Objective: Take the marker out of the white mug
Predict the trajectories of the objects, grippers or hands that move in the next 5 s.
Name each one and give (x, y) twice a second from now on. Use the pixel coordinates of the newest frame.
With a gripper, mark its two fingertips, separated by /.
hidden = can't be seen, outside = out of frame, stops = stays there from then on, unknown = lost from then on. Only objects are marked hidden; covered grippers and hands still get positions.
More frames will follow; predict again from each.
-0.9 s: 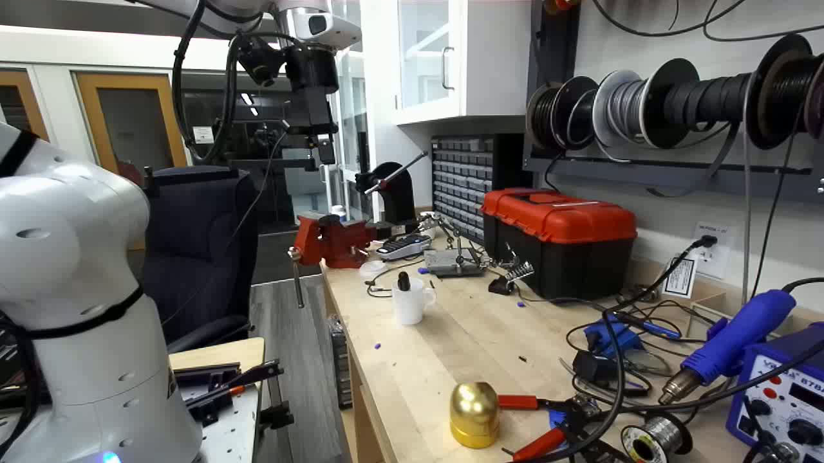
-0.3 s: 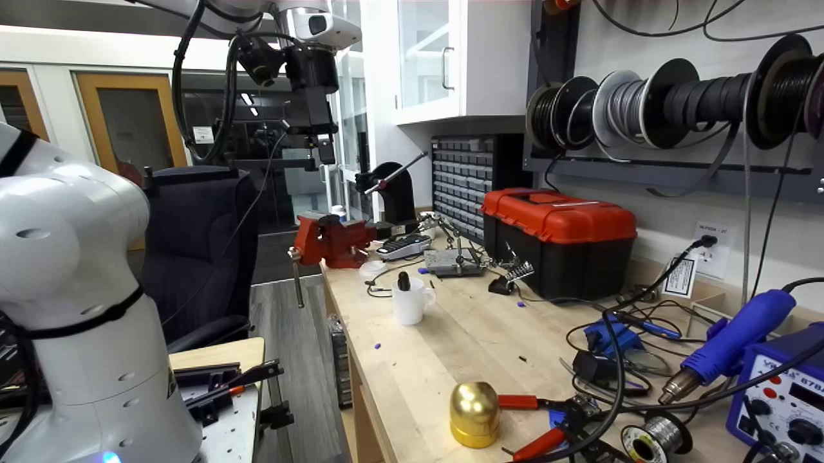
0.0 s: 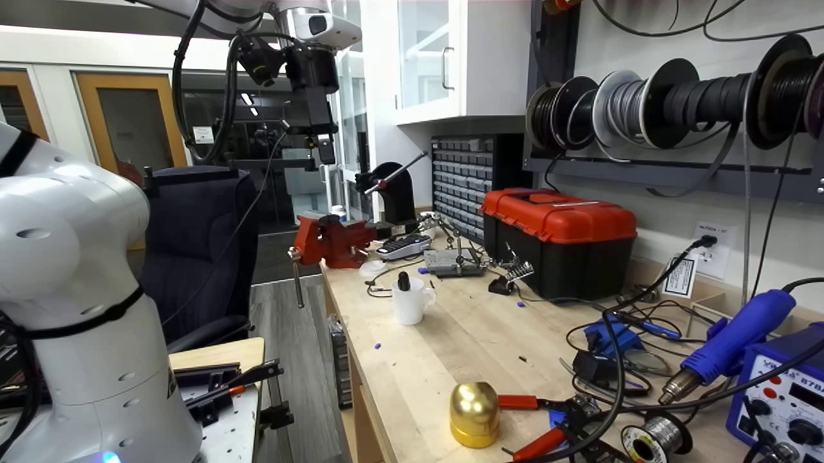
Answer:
black robot gripper: (323, 161)/(328, 165) (347, 161)/(352, 165) (368, 189)/(379, 194) (376, 207)/(390, 213) (381, 219)/(397, 225) (384, 226)/(404, 231) (384, 235)/(410, 241) (382, 248)/(414, 255) (381, 259)/(416, 269) (382, 267)/(417, 282) (382, 274)/(416, 291)

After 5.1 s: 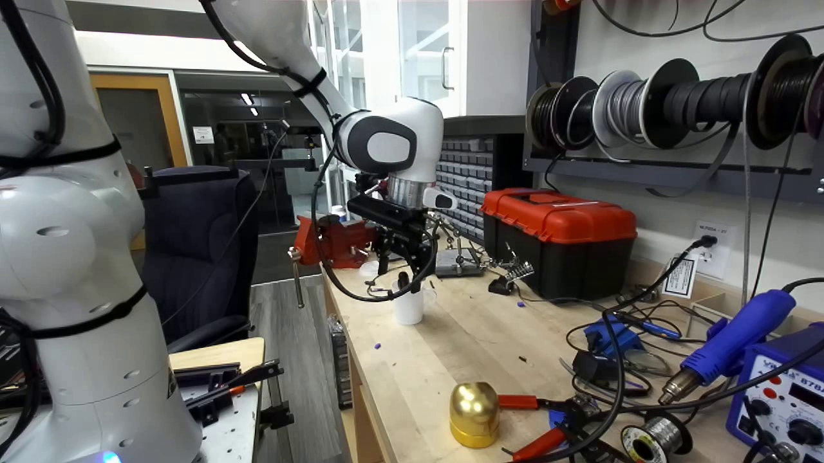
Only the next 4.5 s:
black and grey marker: (408, 296) (408, 296) (409, 296) (413, 281) (417, 265) (433, 251) (457, 260) (478, 280) (481, 299) (475, 318)
black robot gripper: (382, 275)/(416, 292) (392, 281)/(415, 292) (399, 284)/(409, 289) (404, 271)/(413, 274) (408, 255)/(418, 258) (423, 241)/(434, 244) (446, 252)/(457, 255) (467, 274)/(478, 278) (470, 286)/(489, 292) (464, 294)/(493, 303)

